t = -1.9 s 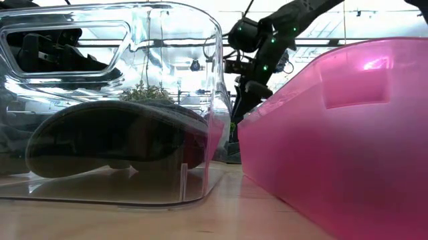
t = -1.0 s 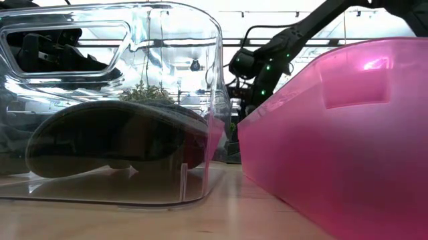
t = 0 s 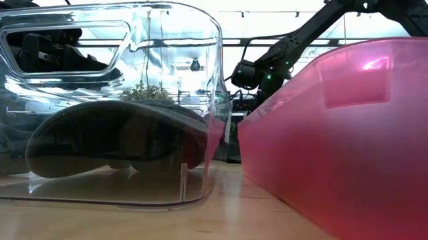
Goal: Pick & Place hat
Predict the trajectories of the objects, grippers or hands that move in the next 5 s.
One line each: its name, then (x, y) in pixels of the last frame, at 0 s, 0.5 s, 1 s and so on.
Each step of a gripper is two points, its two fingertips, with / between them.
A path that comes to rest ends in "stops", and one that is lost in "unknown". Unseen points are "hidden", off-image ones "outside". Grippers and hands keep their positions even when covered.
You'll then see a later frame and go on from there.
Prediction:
black baseball cap: (117, 139) (117, 139) (117, 139) (117, 139) (117, 139) (117, 139) (126, 139) (142, 140) (162, 146) (182, 155) (165, 155)
black baseball cap: (241, 145) (243, 135) (241, 110) (229, 84) (218, 58) (207, 43) (188, 65) (172, 87) (175, 112) (182, 125) (169, 125)
clear plastic bin: (107, 107) (107, 107) (107, 107) (107, 107) (107, 107) (107, 107) (114, 107) (127, 108) (152, 107) (180, 107) (159, 107)
pink plastic bin: (348, 137) (348, 137) (348, 137) (348, 137) (348, 137) (348, 137) (348, 137) (348, 137) (356, 137) (369, 138) (372, 138)
robot's right gripper: (247, 145)/(247, 145) (243, 114)/(244, 114) (237, 89)/(237, 89) (235, 57)/(235, 57) (230, 9)/(230, 9) (205, 0)/(205, 0) (185, 29)/(185, 29) (165, 56)/(166, 57) (179, 71)/(180, 73) (187, 132)/(188, 133) (166, 126)/(167, 128)

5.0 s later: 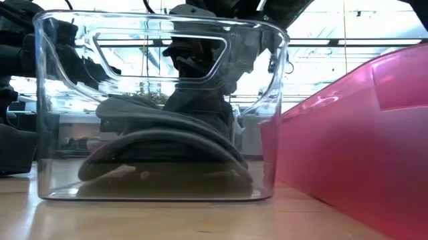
black baseball cap: (165, 155) (159, 156) (154, 157) (148, 157) (147, 157) (161, 158) (181, 157) (205, 157) (180, 156) (173, 155) (173, 155)
black baseball cap: (169, 125) (165, 123) (161, 120) (156, 123) (155, 124) (165, 129) (179, 130) (195, 132) (179, 126) (174, 124) (174, 123)
clear plastic bin: (159, 107) (153, 107) (147, 108) (143, 111) (142, 111) (157, 112) (182, 111) (212, 112) (183, 110) (174, 110) (174, 110)
pink plastic bin: (372, 138) (372, 138) (372, 138) (372, 138) (372, 138) (372, 138) (376, 139) (384, 144) stops
robot's right gripper: (166, 126)/(167, 128) (160, 114)/(166, 125) (156, 77)/(163, 90) (134, 44)/(141, 57) (124, 46)/(132, 57) (135, 103)/(143, 110) (152, 126)/(159, 132) (175, 145)/(182, 151) (149, 125)/(157, 134) (142, 116)/(149, 125) (142, 75)/(148, 87)

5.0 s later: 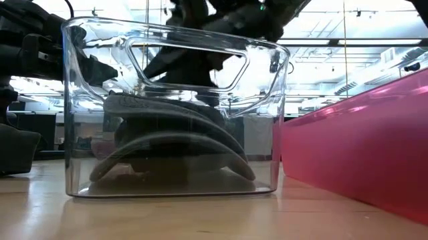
black baseball cap: (173, 155) (173, 155) (173, 155) (173, 155) (173, 155) (172, 155) (171, 153) (167, 149) (159, 144) (161, 159) (160, 159)
clear plastic bin: (174, 110) (174, 110) (174, 110) (174, 110) (174, 110) (173, 110) (172, 108) (168, 102) (156, 91) (152, 105) (151, 104)
robot's right gripper: (142, 75)/(148, 87) outside/(166, 10) outside outside outside/(179, 22) (134, 79)/(147, 94) (108, 80)/(122, 92) (79, 46)/(80, 48) (59, 27)/(82, 54) outside outside

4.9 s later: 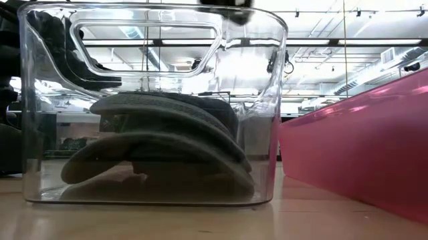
pink plastic bin: (387, 145) (387, 145) (387, 145) (387, 145) (375, 146) (348, 147) stops
robot's right gripper: outside outside outside outside outside (381, 165)/(380, 165) (420, 161)/(390, 164) outside/(311, 45) outside outside/(231, 9) (228, 18)/(234, 31)

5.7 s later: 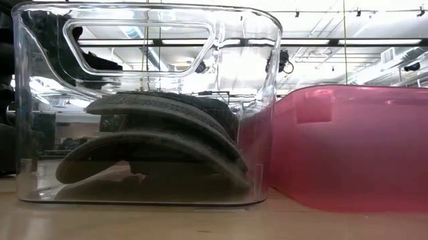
robot's left gripper: (122, 71)/(117, 68) (123, 59)/(119, 54) outside outside outside outside outside outside outside outside outside

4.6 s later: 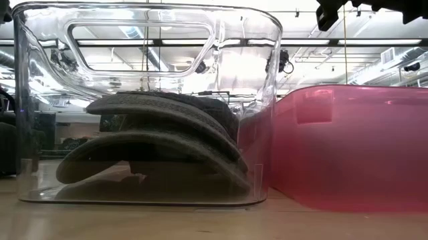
black baseball cap: (154, 159) (154, 159) (154, 159) (154, 159) (154, 159) (154, 159) (146, 159) (124, 161) (129, 162) (114, 162) (108, 162)
black baseball cap: (169, 121) (169, 121) (169, 121) (169, 121) (169, 121) (169, 121) (161, 130) (139, 142) (142, 144) (127, 143) (122, 143)
dark grey baseball cap: (8, 150) (16, 146) (23, 141) (47, 123) (94, 84) (141, 45) (152, 74) (141, 119) (145, 119) (135, 112) (130, 109)
clear plastic bin: (146, 104) (146, 104) (146, 104) (146, 104) (146, 104) (146, 104) (137, 104) (117, 105) (122, 105) (112, 102) (108, 101)
robot's left gripper: outside outside outside (26, 78)/(26, 78) outside outside (179, 51)/(179, 51) (182, 112)/(182, 112) (183, 99)/(180, 94) (187, 44)/(181, 25) (127, 50)/(119, 47)

